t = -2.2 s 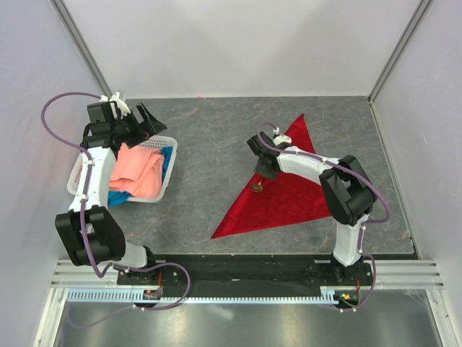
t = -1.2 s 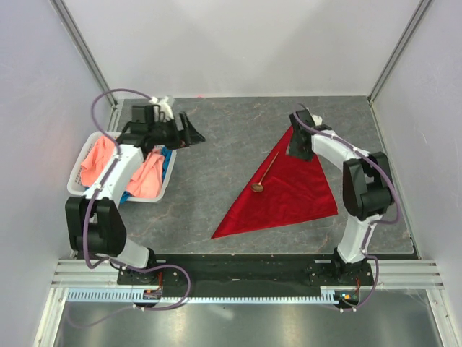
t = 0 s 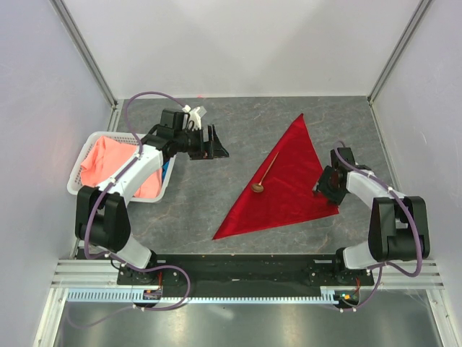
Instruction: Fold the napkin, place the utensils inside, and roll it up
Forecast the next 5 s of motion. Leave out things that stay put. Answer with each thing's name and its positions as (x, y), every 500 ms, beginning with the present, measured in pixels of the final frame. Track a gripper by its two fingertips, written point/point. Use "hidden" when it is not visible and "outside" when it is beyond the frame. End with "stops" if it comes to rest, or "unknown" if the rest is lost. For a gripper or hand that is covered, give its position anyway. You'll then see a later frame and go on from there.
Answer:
red cloth napkin: (284, 189) (289, 179) (297, 166) (295, 165) (293, 163) (289, 164) (278, 175) (277, 186) stops
gold spoon: (264, 176) (268, 173) (276, 168) (276, 168) (273, 166) (269, 167) (258, 180) (256, 192) stops
robot's left gripper: (214, 157)/(228, 155) (211, 156)/(225, 155) (205, 165)/(221, 164) (200, 159)/(217, 157) (200, 153)/(217, 151) (196, 152)/(213, 149) stops
robot's right gripper: (315, 195)/(327, 202) (320, 171)/(332, 177) (319, 145)/(331, 149) (291, 138)/(304, 141) (274, 155)/(286, 158) (264, 153)/(276, 155) (252, 168)/(264, 168) (267, 165)/(278, 165) (308, 162)/(316, 163) (314, 161)/(321, 163) (314, 161)/(319, 162)

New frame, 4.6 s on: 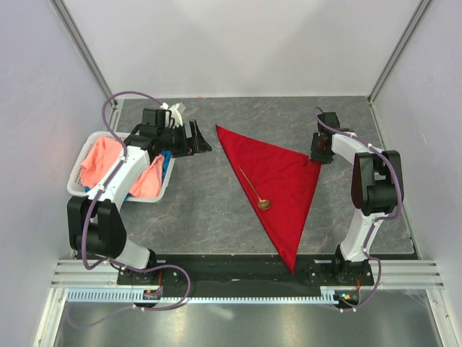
robot's left gripper: (194, 152)/(211, 149) (195, 153)/(211, 150) (196, 154)/(211, 151) (197, 154)/(212, 151) (197, 155)/(212, 151) (198, 156)/(213, 152) (198, 156)/(213, 152) (198, 156)/(213, 152) (208, 166)/(223, 164) (214, 156)/(225, 152) (221, 145)/(229, 141)
robot's right gripper: (313, 161)/(320, 162) (314, 161)/(319, 161) (315, 160)/(318, 161) (316, 159)/(317, 159) (318, 157)/(318, 157) (319, 159)/(319, 159) (322, 161)/(322, 161) (321, 163)/(321, 164) (291, 174)/(301, 175) (270, 237)/(279, 236) (261, 221)/(271, 221)

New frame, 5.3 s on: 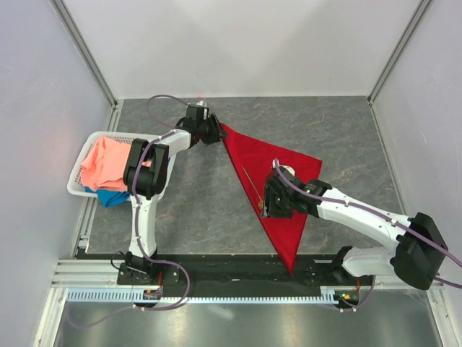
robot's left gripper: (221, 139)/(228, 135) (220, 136)/(224, 133) (222, 133)/(224, 132) (222, 133)/(224, 132) (224, 134)/(224, 134) (226, 142)/(226, 142) (241, 137)/(241, 137) (255, 162)/(255, 162) (258, 175)/(258, 175) (262, 185)/(262, 185) (260, 193)/(260, 193)
robot's right gripper: (262, 215)/(271, 216) (259, 211)/(269, 211) (257, 208)/(267, 209) (257, 206)/(267, 206) (261, 201)/(271, 201) (275, 192)/(285, 194) stops

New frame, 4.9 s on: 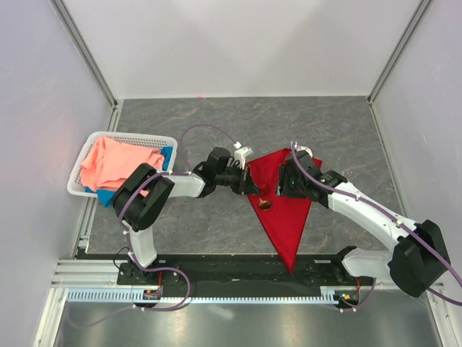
red cloth napkin: (282, 193) (282, 193) (282, 193) (282, 193) (282, 192) (282, 183) (275, 168) (272, 165) stops
gold spoon: (257, 192) (257, 192) (257, 192) (257, 192) (258, 192) (260, 189) (262, 179) stops
robot's left gripper: (260, 192)/(260, 192) (256, 196)/(263, 199) (253, 179)/(261, 183) (242, 167)/(251, 169) (224, 161)/(234, 160) (209, 148)/(219, 146) (205, 147)/(215, 145) (204, 140)/(215, 137) (200, 142)/(212, 140) stops
robot's right gripper: (276, 191)/(287, 192) (283, 192)/(294, 194) (303, 185)/(313, 189) (314, 188)/(319, 190) (315, 184)/(315, 184) (309, 168)/(309, 168) (290, 144)/(290, 144) (275, 137)/(286, 137) (329, 177)/(339, 185) (334, 193)/(340, 203) (335, 195)/(339, 202)

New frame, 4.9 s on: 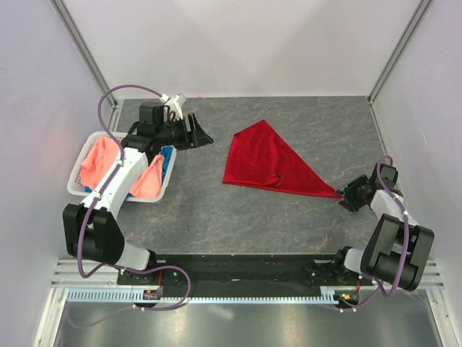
red cloth napkin: (271, 163) (271, 163) (272, 164) (272, 164) (271, 163) (264, 160) (260, 159) stops
robot's right gripper: (335, 193)/(339, 201) (336, 196)/(339, 202) (338, 195)/(339, 197) (339, 197)/(339, 197) (332, 180)/(332, 180) (292, 161)/(292, 161) (257, 155)/(257, 155) (258, 152)/(258, 152) (263, 149)/(263, 149) (265, 146)/(265, 146) (258, 148)/(258, 148)

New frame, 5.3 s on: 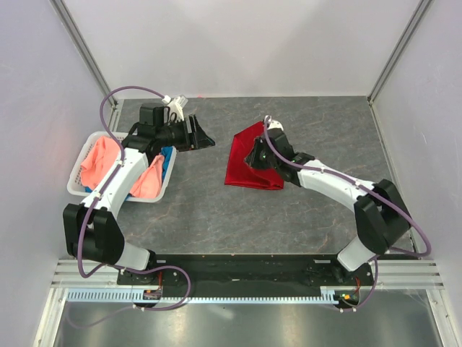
robot's left gripper: (203, 145)/(214, 143) (203, 145)/(214, 143) (203, 145)/(214, 143) (203, 145)/(214, 143) (203, 146)/(215, 144) (214, 157)/(225, 155) (217, 166)/(229, 163) (218, 169)/(229, 164) (219, 171)/(230, 166) (219, 177)/(230, 172) (223, 178)/(232, 172)
robot's right gripper: (246, 160)/(246, 160) (235, 172)/(235, 172) (233, 177)/(233, 177) (230, 176)/(230, 176) (220, 175)/(233, 174) (266, 164)/(280, 166) (280, 179)/(293, 184) (275, 181)/(285, 185) (277, 183)/(281, 185) stops

